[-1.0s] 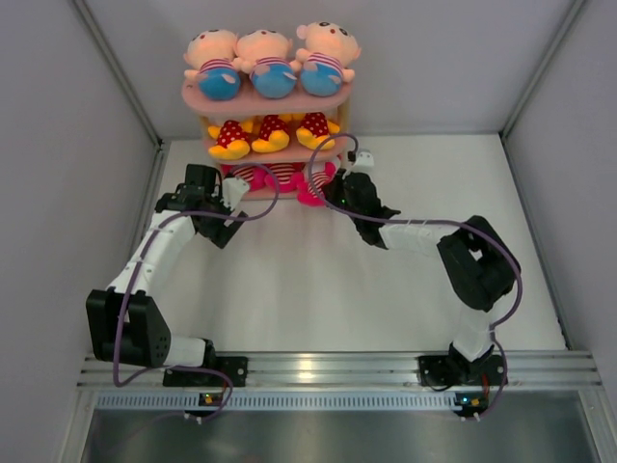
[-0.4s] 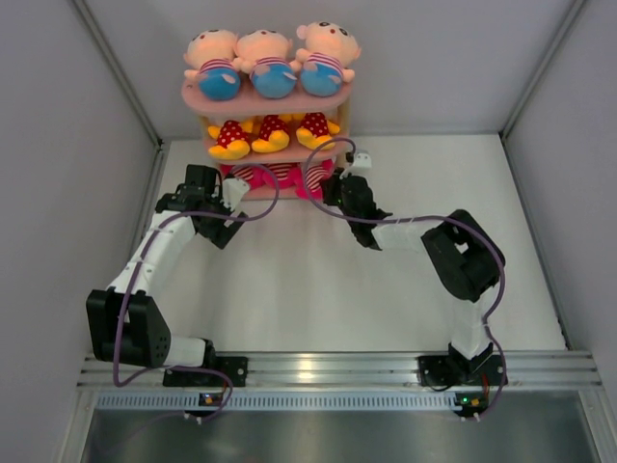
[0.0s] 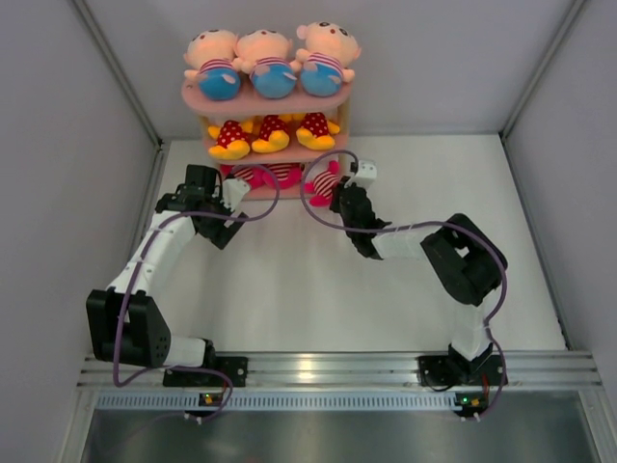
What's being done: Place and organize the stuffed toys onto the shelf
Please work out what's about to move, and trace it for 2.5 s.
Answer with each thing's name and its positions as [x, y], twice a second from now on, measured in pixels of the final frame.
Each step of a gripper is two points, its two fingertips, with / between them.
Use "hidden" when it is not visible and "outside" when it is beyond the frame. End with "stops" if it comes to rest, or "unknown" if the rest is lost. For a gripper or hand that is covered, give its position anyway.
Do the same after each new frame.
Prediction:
pink striped plush toy: [326, 182] [319, 175] stops
robot's left gripper: [199, 220]/[224, 241] [199, 221]/[224, 242] [199, 225]/[224, 245] [200, 227]/[224, 248] [199, 235]/[223, 255] [178, 242]/[207, 255]
robot's right gripper: [335, 188]/[336, 188] [328, 171]/[329, 171] [324, 178]/[325, 178] [306, 180]/[335, 184] [319, 184]/[352, 183] [450, 216]/[479, 235]

